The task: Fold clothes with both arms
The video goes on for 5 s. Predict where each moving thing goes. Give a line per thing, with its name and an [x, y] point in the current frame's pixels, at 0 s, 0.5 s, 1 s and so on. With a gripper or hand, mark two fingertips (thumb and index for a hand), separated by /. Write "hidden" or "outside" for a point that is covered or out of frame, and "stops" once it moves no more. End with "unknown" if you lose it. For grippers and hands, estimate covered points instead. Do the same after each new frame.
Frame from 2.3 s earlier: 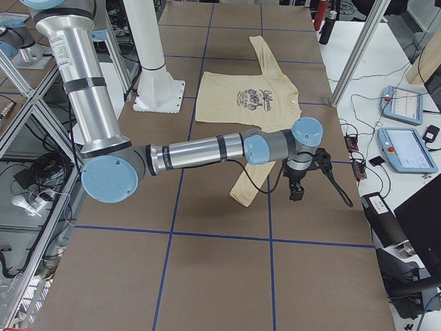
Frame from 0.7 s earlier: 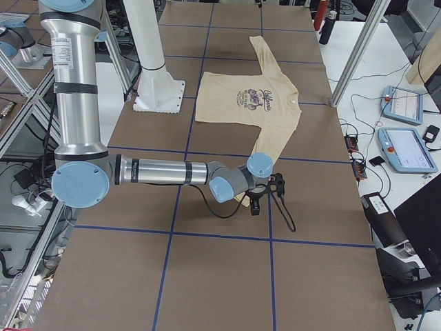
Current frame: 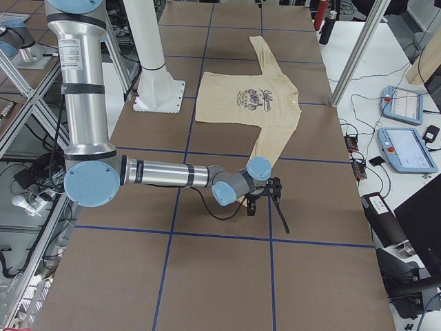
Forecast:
pale yellow long-sleeve shirt: [256, 108] [256, 108] [256, 108] [256, 108] [256, 107] [256, 104] [254, 99] [252, 96] stops
robot's left gripper: [265, 2]/[261, 8] [266, 2]/[261, 8] [266, 2]/[262, 8] [266, 2]/[262, 8] [266, 2]/[262, 8] [267, 2]/[263, 8] [268, 2]/[263, 8] [268, 2]/[263, 8] [267, 7]/[262, 12] [265, 14]/[261, 19] [262, 23]/[259, 28]
robot's right gripper: [249, 192]/[249, 211] [249, 194]/[249, 212] [247, 195]/[247, 212] [247, 199]/[246, 206] [252, 193]/[252, 193] [269, 149]/[269, 149] [274, 94]/[274, 94] [276, 66]/[276, 66] [275, 61]/[275, 61] [277, 59]/[276, 61] [280, 50]/[274, 60]

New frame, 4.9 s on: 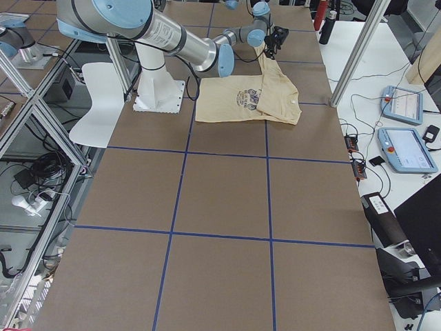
robot's left gripper: [262, 22]/[259, 27] [263, 27]/[261, 32] [266, 28]/[263, 33] [265, 31]/[263, 35] [264, 32]/[262, 36] [263, 34]/[261, 38] [262, 35]/[261, 38] [261, 36]/[260, 38] [260, 39]/[260, 39] [269, 42]/[269, 42] [267, 65]/[267, 65]
robot's right gripper: [279, 51]/[274, 60] [282, 59]/[275, 72] [285, 76]/[279, 89] [286, 78]/[280, 92] [285, 77]/[280, 91] [285, 77]/[279, 92] [285, 77]/[279, 91] [285, 77]/[279, 91] [284, 80]/[278, 94] [284, 103]/[280, 118] [284, 135]/[284, 150]

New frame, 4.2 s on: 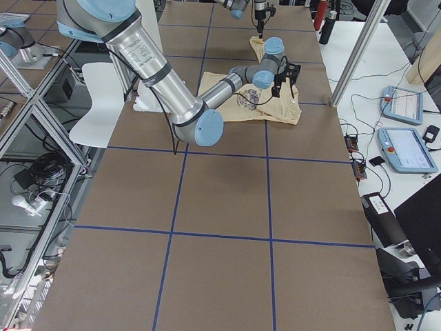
robot's left gripper: [264, 38]/[264, 39] [268, 51]/[268, 51] [270, 77]/[270, 78] [269, 93]/[269, 93] [268, 86]/[274, 88] [260, 69]/[263, 69] [259, 65]/[262, 66] stops
robot's right gripper: [284, 87]/[279, 102] [284, 118]/[282, 134] [283, 143]/[284, 159] [280, 150]/[282, 165] [272, 139]/[271, 155] [237, 113]/[230, 127] [210, 105]/[201, 117] [204, 110]/[195, 122] [202, 112]/[194, 123] [198, 116]/[195, 120] [196, 115]/[196, 115]

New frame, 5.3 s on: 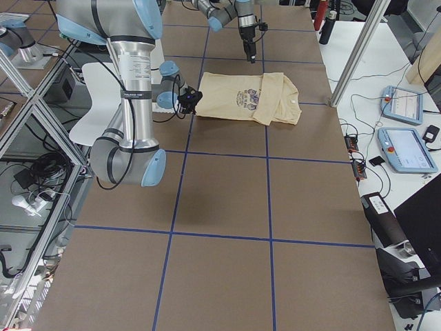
pale yellow long-sleeve shirt: [249, 97] [249, 97] [249, 97] [249, 97] [249, 97] [249, 97] [249, 97] [249, 97] [250, 97] [258, 98] [267, 98]
robot's left gripper: [249, 62]/[253, 64] [227, 63]/[231, 65] [219, 66]/[223, 69] [215, 68]/[219, 71] [209, 70]/[213, 74] [206, 71]/[209, 75] [205, 72]/[207, 76] [205, 73]/[205, 73] [207, 66]/[207, 66] [247, 64]/[247, 64] [265, 60]/[265, 60]
robot's right gripper: [195, 114]/[195, 114] [195, 113]/[195, 113] [195, 113]/[195, 113] [195, 113]/[195, 113] [195, 113]/[194, 113] [194, 113]/[194, 113] [194, 113]/[194, 113] [195, 112]/[194, 112] [201, 111]/[201, 111] [237, 110]/[237, 110] [270, 111]/[270, 111]

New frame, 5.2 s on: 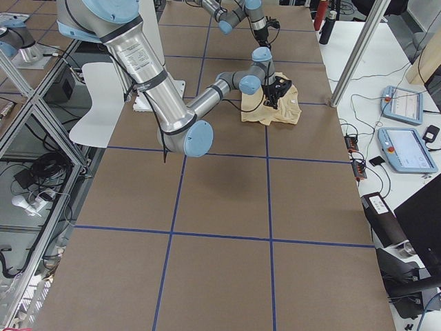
pale yellow long-sleeve shirt: [270, 99] [272, 99] [273, 99] [274, 99] [274, 99] [274, 99] [274, 99] [272, 99] [267, 101] [263, 103] [252, 106]
robot's left gripper: [269, 59]/[269, 59] [278, 64]/[278, 64] [286, 68]/[286, 68] [287, 68]/[287, 69] [290, 64]/[291, 66] [290, 62]/[292, 64] [290, 62]/[292, 64] [289, 62]/[291, 64] [289, 62]/[291, 64] [289, 62]/[291, 64] [280, 61]/[282, 63]
robot's right gripper: [275, 109]/[275, 109] [286, 113]/[286, 113] [292, 118]/[292, 119] [293, 120]/[293, 120] [299, 110]/[295, 118] [281, 107]/[274, 118] [262, 108]/[255, 119] [255, 111]/[248, 122] [255, 117]/[253, 119] [250, 114]/[250, 114] [208, 104]/[208, 104]

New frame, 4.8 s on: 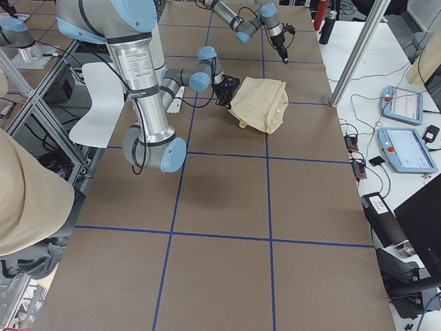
pale yellow long-sleeve shirt: [260, 104] [241, 107] [224, 110] [224, 110] [224, 110] [224, 110] [224, 110] [226, 108] [236, 100] [249, 90] [249, 90]
hand on the left: outside outside outside outside outside outside outside [85, 147]/[84, 153] [85, 161]/[84, 166] [86, 172]/[84, 177] [89, 168]/[87, 172]
hand on the right: outside outside outside outside [42, 147]/[48, 159] [55, 134]/[59, 144] [68, 121]/[70, 130] [75, 121]/[76, 129] [74, 135]/[77, 144] [74, 143]/[81, 153] [81, 141]/[86, 149]
robot's left gripper: [285, 63]/[287, 64] [275, 61]/[277, 62] [255, 66]/[257, 66] [236, 76]/[239, 78] [229, 80]/[231, 83] [228, 82]/[230, 84] [228, 83]/[230, 84] [231, 83]/[231, 83] [259, 76]/[259, 76] [281, 69]/[281, 70] [283, 64]/[284, 66]
robot's right gripper: [230, 108]/[229, 109] [189, 100]/[189, 101] [196, 90]/[188, 98] [215, 85]/[206, 96] [226, 88]/[216, 99] [227, 88]/[218, 100] [228, 89]/[219, 101] [228, 90]/[219, 102] [228, 92]/[219, 103] [221, 92]/[212, 103] [220, 91]/[209, 101]

